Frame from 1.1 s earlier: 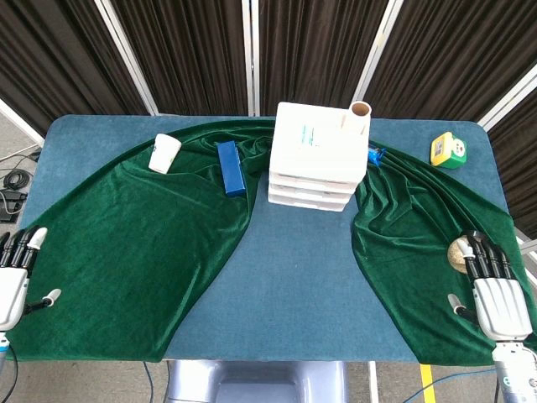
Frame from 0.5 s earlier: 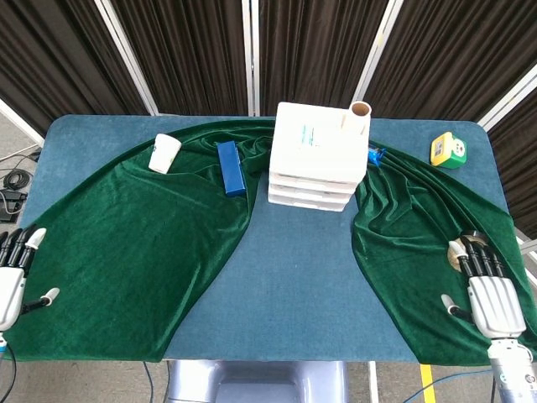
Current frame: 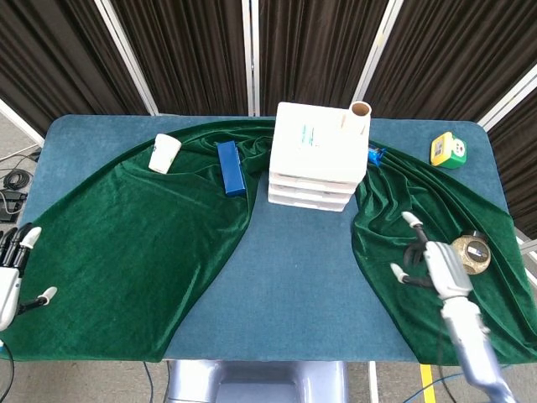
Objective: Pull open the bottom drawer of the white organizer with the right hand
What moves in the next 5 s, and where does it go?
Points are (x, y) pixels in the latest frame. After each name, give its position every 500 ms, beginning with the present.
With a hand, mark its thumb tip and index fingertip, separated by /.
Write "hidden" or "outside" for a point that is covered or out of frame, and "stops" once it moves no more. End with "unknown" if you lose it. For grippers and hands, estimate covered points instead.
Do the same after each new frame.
clear bottom drawer: (309, 185) (309, 185) (309, 185) (309, 185) (309, 185) (309, 185) (309, 185) (308, 186) (306, 190) (304, 195) (304, 195)
cardboard tube: (357, 118) (357, 118) (357, 118) (357, 118) (357, 118) (357, 118) (357, 118) (355, 118) (354, 119) (351, 127) (351, 127)
left robot hand: (55, 289)/(39, 228) (51, 286)/(33, 226) (49, 284)/(29, 224) (49, 281)/(29, 221) (49, 280)/(30, 219) (49, 279)/(30, 218) (51, 279)/(32, 218) stops
right robot hand: (392, 264)/(404, 213) (346, 247)/(348, 217) (323, 245)/(324, 219) (306, 236)/(309, 214) (300, 226)/(302, 206) (297, 223)/(298, 204) (297, 220)/(296, 203) (297, 219)/(293, 204) (296, 223)/(291, 208) (297, 233)/(289, 217) (302, 235)/(293, 221)

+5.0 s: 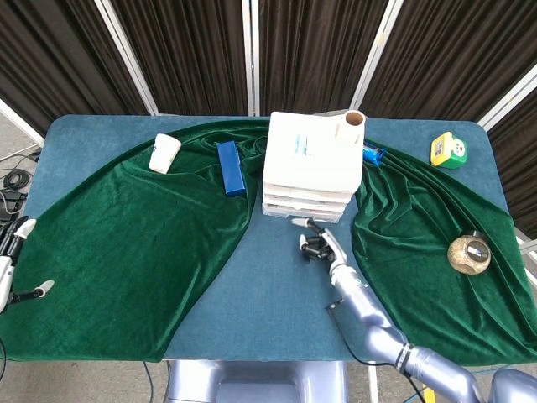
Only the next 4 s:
clear bottom drawer: (304, 195) (304, 195) (304, 195) (304, 195) (303, 202) (302, 214) (303, 222) (305, 229) (305, 230)
right robot hand: (302, 235)/(293, 221) (316, 231)/(319, 216) (323, 231)/(324, 212) (324, 229)/(326, 211) (322, 232)/(323, 216) (321, 236)/(321, 225) (326, 243)/(326, 225) (334, 250)/(333, 217) (381, 266)/(386, 223)

